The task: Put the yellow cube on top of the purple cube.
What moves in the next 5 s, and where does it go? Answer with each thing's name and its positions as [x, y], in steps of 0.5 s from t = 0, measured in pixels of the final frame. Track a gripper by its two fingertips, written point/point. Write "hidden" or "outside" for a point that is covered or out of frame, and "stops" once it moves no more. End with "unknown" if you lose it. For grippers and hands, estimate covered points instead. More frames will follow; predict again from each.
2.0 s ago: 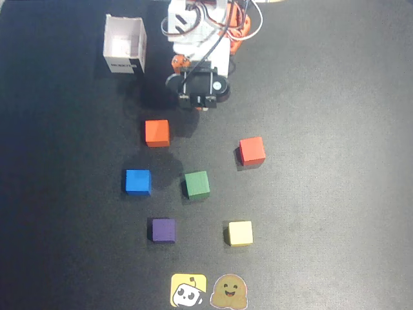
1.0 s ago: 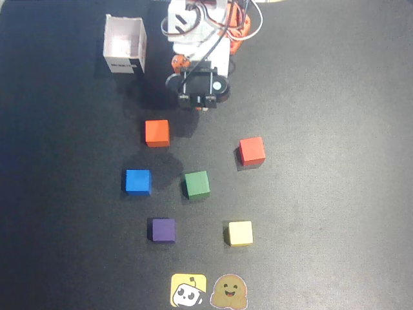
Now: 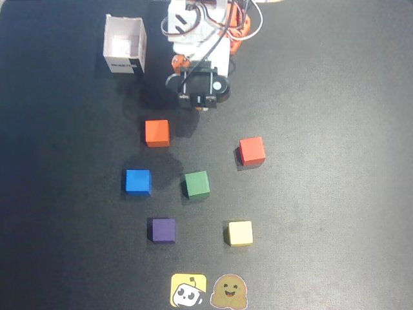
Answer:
yellow cube: [241, 233] [241, 233] [241, 233] [241, 233] [241, 233] hidden hidden [240, 233] [236, 232] [213, 216] [187, 203]
gripper: [202, 106]/[201, 106] [202, 106]/[201, 106] [202, 106]/[201, 106] [207, 126]/[202, 125] [225, 171]/[206, 169] [244, 205]/[221, 204] [259, 224]/[237, 224] [259, 232]/[237, 232] [248, 233]/[235, 233] [226, 224]/[212, 222] [188, 204]/[174, 199]

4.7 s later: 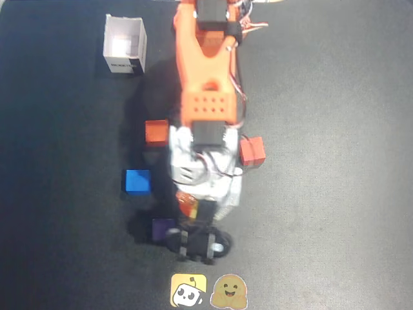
yellow cube: [203, 210] [176, 198] [159, 192] [156, 195] [156, 199] [156, 209] [158, 215] [159, 220] [161, 223] stops
gripper: [217, 216]/[203, 214] [177, 199]/[164, 194] [170, 198]/[156, 195] [168, 197]/[154, 195] [170, 198]/[155, 195] [167, 210]/[153, 207] [171, 215]/[157, 212] [173, 222]/[159, 219] [174, 225]/[159, 221] [174, 224]/[154, 220] [175, 223]/[155, 219]

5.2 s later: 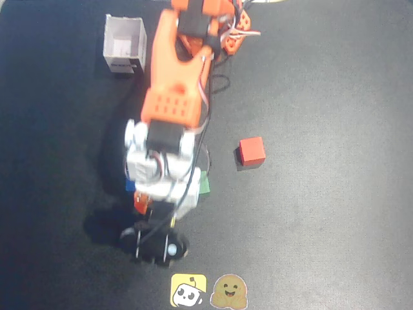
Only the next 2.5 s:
gripper: [175, 214]/[154, 209] [176, 184]/[166, 183] [183, 154]/[175, 153] [196, 134]/[195, 133] [202, 117]/[202, 117] [204, 106]/[204, 106]

